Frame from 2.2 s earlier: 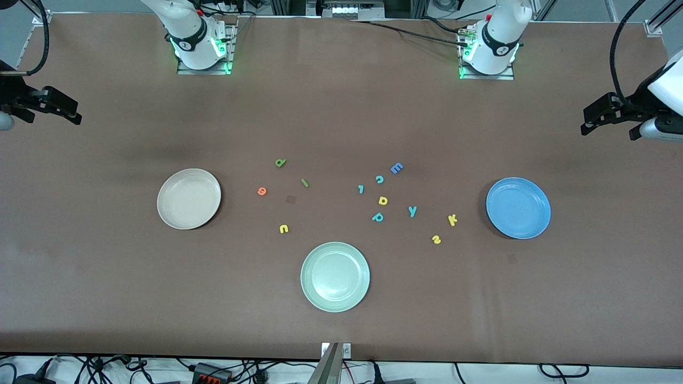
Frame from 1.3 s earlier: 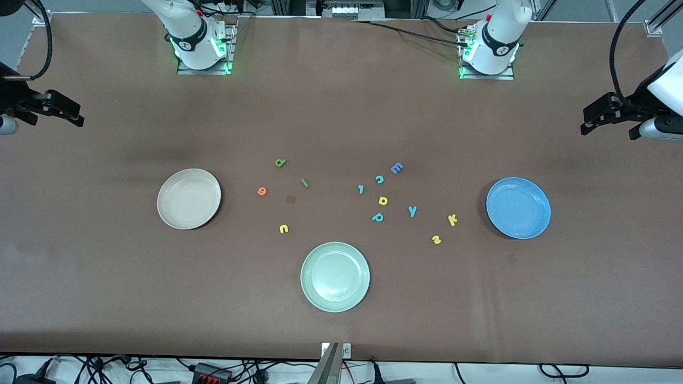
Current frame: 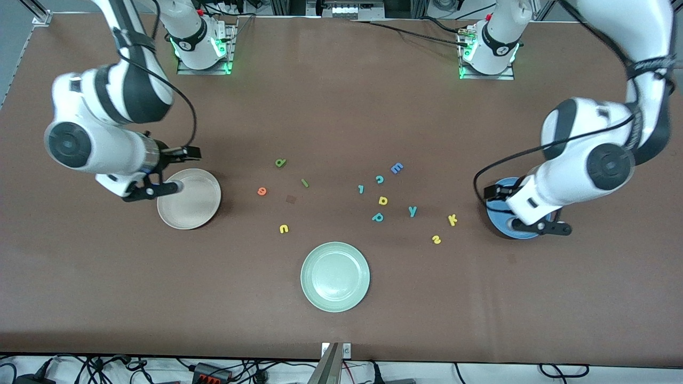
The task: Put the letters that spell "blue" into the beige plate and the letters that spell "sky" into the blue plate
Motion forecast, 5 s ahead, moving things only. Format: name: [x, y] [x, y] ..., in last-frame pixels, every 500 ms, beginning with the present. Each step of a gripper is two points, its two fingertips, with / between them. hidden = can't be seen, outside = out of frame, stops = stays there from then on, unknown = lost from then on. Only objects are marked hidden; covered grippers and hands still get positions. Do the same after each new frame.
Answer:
yellow letter k: [452, 220] hidden hidden hidden hidden hidden hidden hidden [504, 210] hidden hidden
robot's left gripper: [490, 198]/[524, 201] [460, 222]/[489, 219] [444, 219]/[471, 215] [447, 218]/[466, 216] [448, 220]/[461, 218] [451, 222]/[458, 221] [481, 216]/[488, 215] [510, 210]/[517, 210] [496, 215]/[518, 214] [465, 229]/[495, 230] [442, 240]/[470, 232]
robot's right gripper: [165, 163]/[197, 157] [213, 183]/[242, 177] [248, 189]/[274, 178] [249, 195]/[271, 184] [255, 195]/[270, 187] [258, 193]/[266, 189] [252, 197]/[260, 193] [197, 194]/[206, 192] [189, 194]/[204, 191] [214, 214]/[243, 206] [248, 220]/[277, 216]

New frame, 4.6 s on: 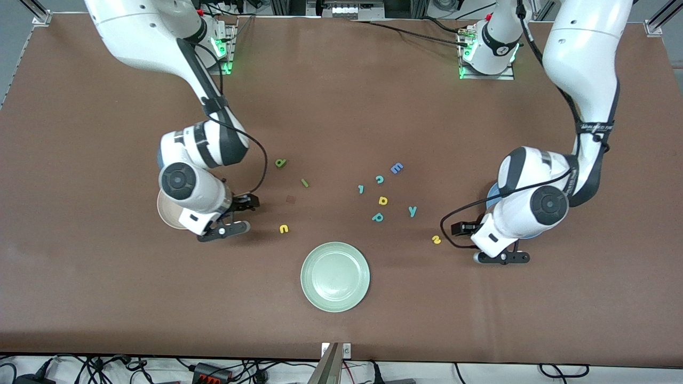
yellow letter u: [284, 228] [284, 228] [284, 228] [284, 228] [284, 228] [284, 228] hidden hidden hidden [207, 191] [208, 191]
robot's left gripper: [458, 232]/[488, 232] [440, 240]/[467, 232] [436, 245]/[462, 237] [425, 241]/[452, 234] [429, 240]/[447, 235] [432, 240]/[443, 237] [440, 244]/[446, 242] [481, 226]/[488, 224] [512, 199]/[519, 199] [506, 189]/[514, 188] [496, 192]/[524, 190]
robot's right gripper: [223, 215]/[252, 208] [254, 221]/[283, 217] [272, 224]/[299, 220] [276, 227]/[292, 225] [279, 228]/[290, 226] [278, 228]/[288, 227] [275, 233]/[283, 232] [243, 219]/[252, 219] [202, 196]/[210, 195] [203, 187]/[210, 186] [192, 189]/[220, 185]

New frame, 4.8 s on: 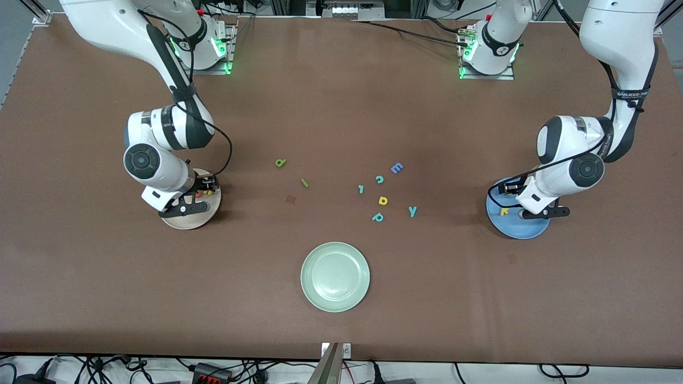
robot's left gripper: [505, 191]/[525, 189] [464, 190]/[494, 194] [428, 199]/[456, 207] [407, 207]/[432, 213] [410, 210]/[430, 214] [406, 208]/[425, 212] [410, 209]/[418, 211] [423, 216]/[430, 218] [486, 214]/[494, 214] [525, 207]/[533, 206] [514, 203]/[529, 202]
robot's right gripper: [195, 191]/[214, 188] [232, 173]/[261, 172] [272, 161]/[298, 169] [273, 158]/[295, 168] [274, 160]/[291, 168] [276, 160]/[289, 167] [277, 161]/[288, 166] [279, 163]/[286, 166] [257, 174]/[264, 177] [200, 186]/[208, 187] [180, 190]/[188, 190]

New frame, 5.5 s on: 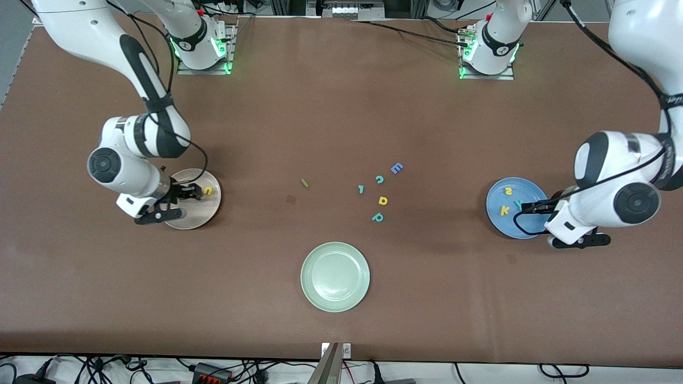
green letter l: [305, 182] [305, 182] hidden hidden hidden hidden hidden hidden hidden hidden [208, 185]
robot's left gripper: [527, 207]/[560, 204] [558, 198]/[599, 193] [568, 172]/[613, 167] [568, 169]/[611, 165] [586, 160]/[627, 158] [598, 138]/[641, 136] [594, 133]/[638, 137] [597, 135]/[642, 139] [599, 143]/[645, 147] stops
robot's right gripper: [179, 200]/[199, 197] [241, 205]/[267, 191] [290, 196]/[309, 182] [297, 189]/[310, 179] [300, 190]/[312, 180] [300, 189]/[310, 181] [302, 188]/[305, 186] [251, 200]/[254, 199] [203, 190]/[206, 190] [198, 185]/[211, 181] [168, 190]/[200, 181]

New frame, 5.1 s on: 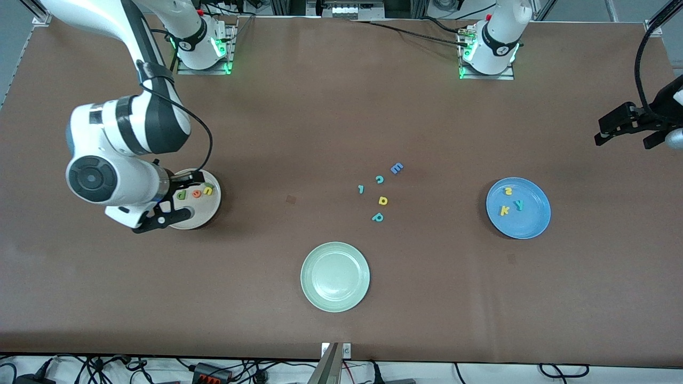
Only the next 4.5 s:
robot's right gripper: [163, 190]/[196, 182] [118, 191]/[157, 190] [30, 173]/[72, 178] [14, 161]/[57, 164] [35, 150]/[74, 152] [38, 135]/[78, 137] [42, 134]/[82, 136] stops

